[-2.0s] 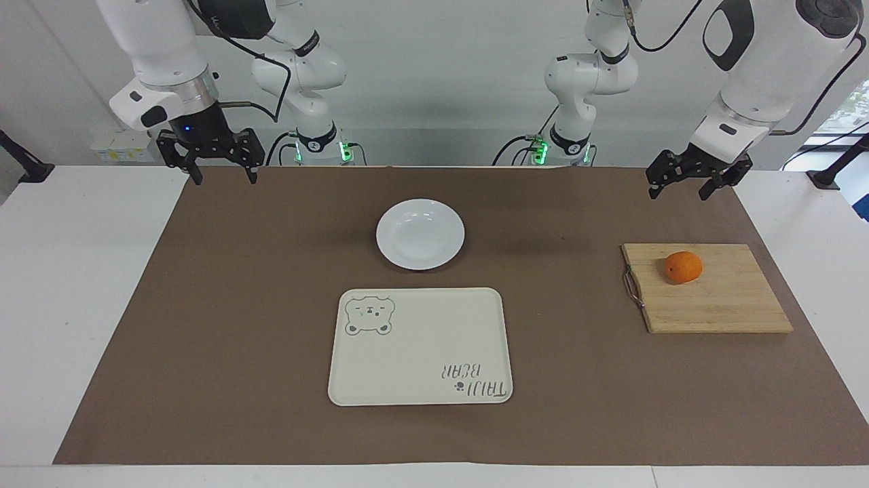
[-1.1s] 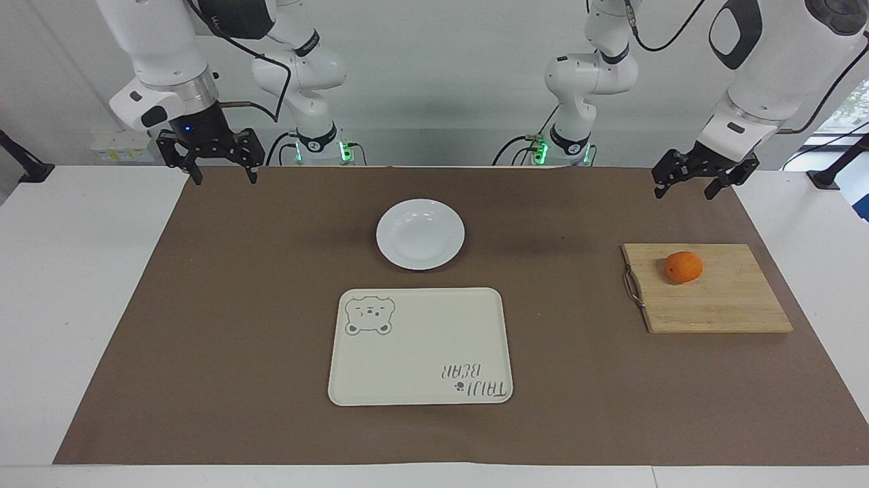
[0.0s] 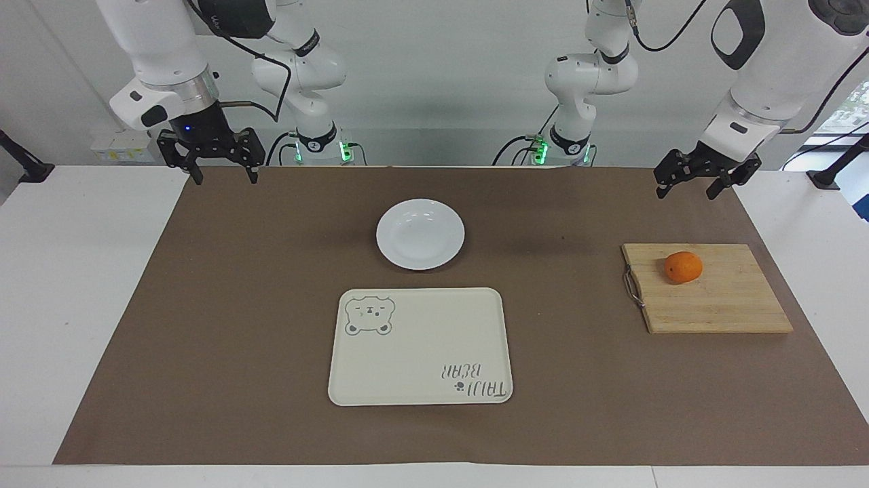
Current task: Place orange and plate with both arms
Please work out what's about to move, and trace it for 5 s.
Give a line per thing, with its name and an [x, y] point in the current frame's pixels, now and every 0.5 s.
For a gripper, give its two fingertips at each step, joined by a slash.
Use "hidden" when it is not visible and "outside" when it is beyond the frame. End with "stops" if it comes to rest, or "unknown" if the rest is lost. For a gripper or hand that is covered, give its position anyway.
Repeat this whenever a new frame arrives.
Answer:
orange: [683, 267] [683, 267] [683, 267] [683, 267] [683, 267] [684, 268] [686, 268] [692, 265] [714, 246] [707, 239] [634, 239]
robot's left gripper: [669, 193]/[716, 193] [700, 197]/[746, 199] [714, 213]/[759, 218] [694, 232]/[736, 237] [675, 247]/[713, 251] [673, 259]/[711, 262] [668, 265]/[702, 268] [675, 270]/[704, 271] [694, 243]/[726, 246] [648, 242]/[680, 242] [569, 238]/[600, 236]

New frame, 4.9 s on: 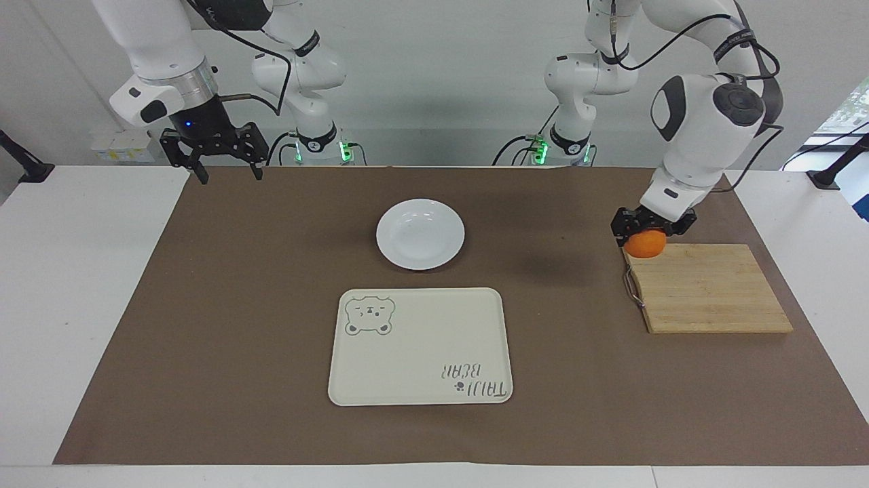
orange: [645, 241] [544, 218] [483, 206] [441, 211] [428, 220] [420, 226] [411, 242] [415, 245] stops
robot's left gripper: [576, 239]/[607, 237] [509, 218]/[540, 216] [452, 201]/[482, 201] [417, 218]/[444, 217] [407, 228]/[432, 227] [421, 228]/[455, 224] [474, 246]/[509, 238] [542, 263]/[579, 258] [621, 241]/[661, 241] [663, 207]/[708, 206] [668, 189]/[715, 189]
robot's right gripper: [207, 180]/[257, 176] [207, 180]/[257, 176] [207, 180]/[257, 176] [207, 180]/[257, 176] [207, 180]/[257, 176] [209, 177]/[259, 174] [226, 172]/[271, 164] [282, 203]/[317, 187] [324, 232]/[351, 213] [354, 241]/[372, 221] [368, 240]/[385, 221]

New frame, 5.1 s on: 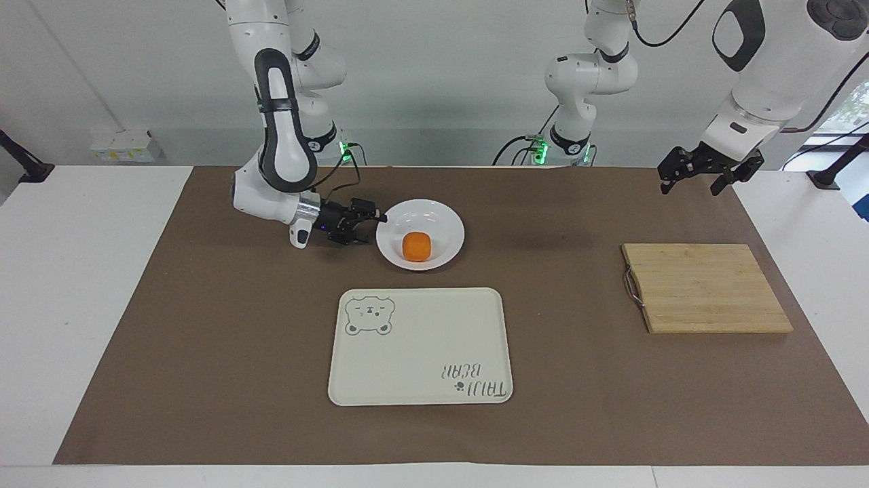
orange: [417, 247] [417, 247] [417, 246] [421, 214] [447, 238] [454, 256] [460, 286] [462, 321] [456, 342] [450, 340] [448, 340]
white plate: [420, 233] [420, 233] [420, 233] [425, 234] [429, 243] [432, 259] [437, 286] [437, 318] [432, 342] stops
robot's right gripper: [370, 239]/[387, 220] [383, 237]/[400, 219] [391, 234]/[396, 229] [393, 234]/[394, 233] [397, 241]/[398, 241] [400, 264]/[401, 264] [402, 294]/[403, 294] [394, 330]/[395, 330] [396, 329]/[397, 329] [386, 329]/[390, 328] [355, 329]/[380, 323]

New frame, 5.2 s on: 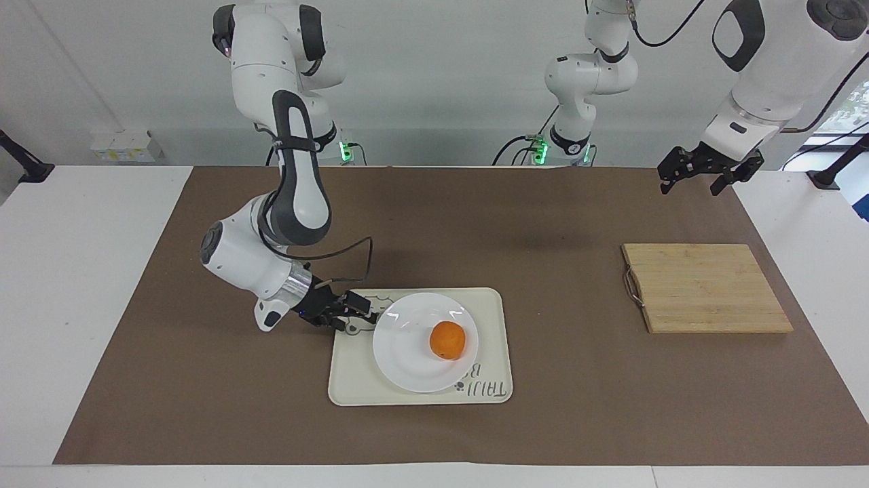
robot's right gripper: [343, 327]/[372, 320] [291, 310]/[332, 306] [241, 276]/[284, 275] [214, 225]/[260, 224] [195, 181]/[243, 182] [187, 170]/[236, 172] [185, 169]/[233, 171] [185, 165]/[234, 165] stops

